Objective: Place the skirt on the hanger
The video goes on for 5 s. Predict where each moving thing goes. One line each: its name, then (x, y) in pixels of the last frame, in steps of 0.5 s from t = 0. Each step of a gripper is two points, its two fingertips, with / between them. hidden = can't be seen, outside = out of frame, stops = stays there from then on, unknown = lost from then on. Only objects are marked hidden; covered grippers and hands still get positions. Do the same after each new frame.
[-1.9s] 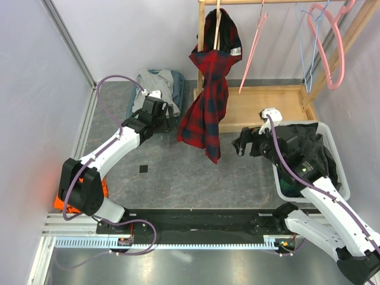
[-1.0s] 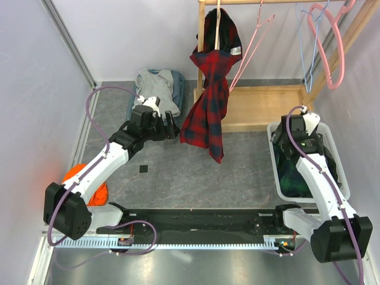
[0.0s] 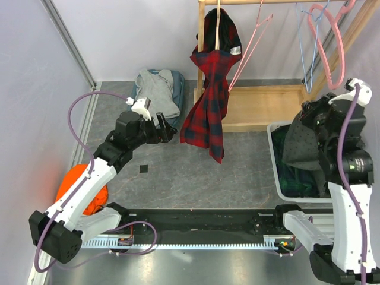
grey dotted skirt: (309, 145) (286, 145) (267, 146) (260, 149) (260, 152) (261, 152) (255, 148) (244, 141) (232, 134) (233, 155) (220, 171)
red plaid garment: (212, 88) (212, 88) (212, 88) (212, 88) (212, 88) (213, 88) (213, 88) (213, 88) (213, 86) (211, 82) (206, 77)
robot's left gripper: (160, 131)/(176, 130) (154, 132)/(170, 132) (169, 149)/(175, 166) (205, 162)/(212, 175) (222, 162)/(232, 174) (229, 166)/(235, 174) (235, 177)/(237, 180) (212, 164)/(212, 164) (197, 158)/(197, 158) (200, 178)/(200, 178) (175, 195)/(175, 195)
robot's right gripper: (306, 105)/(306, 105) (305, 82)/(305, 82) (271, 91)/(271, 91) (264, 94)/(264, 94) (263, 97)/(263, 97) (264, 98)/(264, 98) (267, 92)/(267, 92) (272, 82)/(272, 82) (276, 77)/(276, 77) (256, 81)/(256, 81) (202, 124)/(202, 124)

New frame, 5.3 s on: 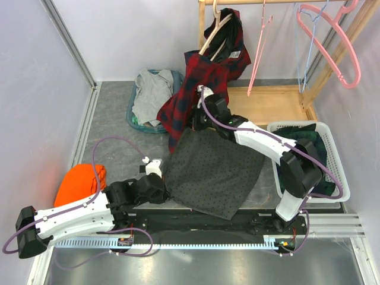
grey dotted skirt: (213, 171) (203, 172) (200, 173) (196, 173) (198, 173) (201, 176) (208, 182) (198, 190) stops
thin pink wire hanger: (259, 49) (255, 48) (252, 45) (252, 48) (256, 49) (256, 48) (260, 48) (256, 48) stops
red plaid garment: (203, 77) (201, 77) (205, 80) (211, 86) (207, 84) (208, 83) (208, 83) (208, 83) (210, 81) (212, 80) (213, 79)
robot's left gripper: (169, 194)/(169, 194) (163, 194)/(170, 194) (159, 186)/(174, 186) (144, 179)/(161, 175) (164, 162)/(180, 159) (170, 169)/(183, 167) (185, 199)/(195, 200) (182, 184)/(197, 186) (181, 160)/(196, 160) (192, 152)/(205, 152) (193, 148)/(206, 148)
robot's right gripper: (186, 124)/(186, 124) (154, 139)/(159, 137) (186, 149)/(200, 145) (216, 171)/(228, 171) (230, 176)/(230, 176) (236, 172)/(236, 172) (227, 152)/(227, 152) (206, 160)/(206, 160) (219, 165)/(219, 165) (233, 183)/(233, 183) (236, 180)/(236, 180)

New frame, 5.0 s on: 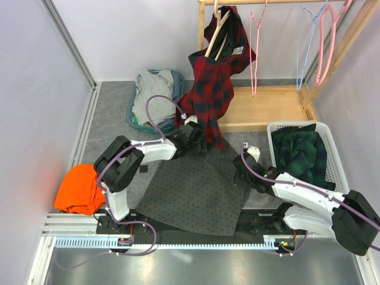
thin pink wire hanger: (255, 49) (255, 49) (255, 48) (255, 47) (254, 47) (254, 46) (259, 49) (266, 52) (249, 104) (252, 133) (255, 140)
red plaid garment: (214, 79) (207, 82) stops
robot's left gripper: (194, 148)/(207, 147) (173, 158)/(185, 155) (170, 158)/(182, 155) (167, 162)/(183, 160) (161, 160)/(178, 158) (158, 159)/(175, 158) (157, 160)/(174, 159) (158, 158)/(175, 158) (175, 141)/(190, 143) (212, 129)/(228, 134) (244, 128)/(261, 134)
robot's right gripper: (236, 180)/(236, 180) (233, 174)/(233, 174) (245, 160)/(246, 161) (239, 140)/(249, 141) (250, 90)/(271, 94) (242, 61)/(262, 66) (252, 62)/(252, 62) (264, 64)/(264, 64) (251, 126)/(251, 126) (253, 151)/(253, 151) (255, 158)/(255, 158)

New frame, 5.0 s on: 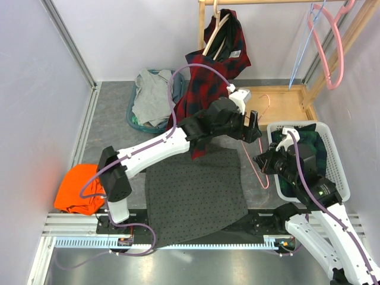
thin pink wire hanger: (255, 140) (255, 144) (255, 149) (242, 158) (228, 176) (227, 188) (233, 199) (234, 204) (234, 203) (233, 201) (233, 199)
robot's left gripper: (244, 128)/(261, 134) (247, 125)/(264, 130) (262, 127)/(262, 127) (234, 139)/(234, 139) (217, 161)/(217, 161) (232, 179)/(232, 179) (229, 187)/(229, 187) (230, 190)/(230, 190) (230, 189)/(230, 189) (227, 185)/(227, 185) (229, 185)/(229, 185)
robot's right gripper: (255, 158)/(255, 158) (253, 160)/(253, 160) (248, 160)/(250, 160) (257, 152)/(270, 152) (249, 157)/(256, 158) (243, 169)/(247, 170) (238, 178)/(240, 178) (236, 183)/(242, 184) (238, 182)/(246, 184) (237, 187)/(244, 188) (235, 188)/(240, 188)

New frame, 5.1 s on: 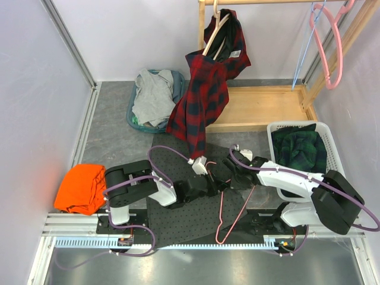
thin pink wire hanger: (233, 199) (233, 198) (233, 197) (235, 197) (235, 196) (233, 193) (231, 188) (230, 185) (230, 184) stops
robot's left gripper: (228, 185)/(228, 185) (228, 184)/(228, 184) (231, 182)/(231, 182) (232, 184)/(232, 184) (231, 184)/(231, 184) (230, 184)/(230, 184) (226, 179)/(226, 179) (223, 174)/(223, 174) (224, 173)/(224, 173) stops
robot's right gripper: (235, 188)/(235, 188) (233, 183)/(233, 183) (232, 180)/(232, 180) (227, 176)/(237, 177) (233, 183)/(247, 186) (240, 197)/(240, 197) (239, 194)/(239, 194) (236, 181)/(251, 181) (243, 169)/(250, 170) (235, 167)/(244, 168) (239, 169)/(239, 169)

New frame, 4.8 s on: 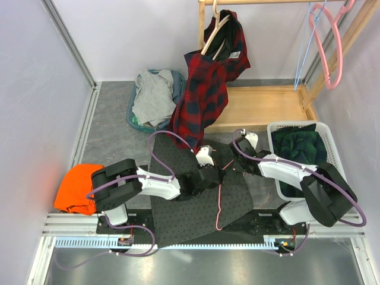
grey dotted skirt: (199, 191) (201, 190) (203, 189) (205, 187) (206, 187) (205, 187) (204, 187) (204, 190) (199, 191) (199, 200) (197, 205)
thin pink wire hanger: (231, 183) (227, 181) (222, 180) (213, 179) (202, 179) (196, 178) (192, 178) (193, 175) (188, 171) (194, 176) (196, 180)
robot's left gripper: (224, 172)/(224, 172) (221, 170)/(221, 170) (214, 168)/(214, 168) (205, 168)/(205, 168) (195, 168)/(195, 168) (193, 166)/(193, 166) (192, 167)/(192, 167) (195, 165)/(195, 165) (194, 160)/(194, 160) (201, 171)/(201, 171) (201, 177)/(201, 177)
robot's right gripper: (238, 166)/(238, 166) (244, 171)/(244, 171) (256, 172)/(256, 172) (254, 170)/(254, 170) (254, 170)/(254, 170) (243, 167)/(261, 172) (239, 161)/(259, 166) (240, 152)/(261, 157) (235, 134)/(253, 125) (207, 164)/(212, 142) (208, 175)/(208, 157)

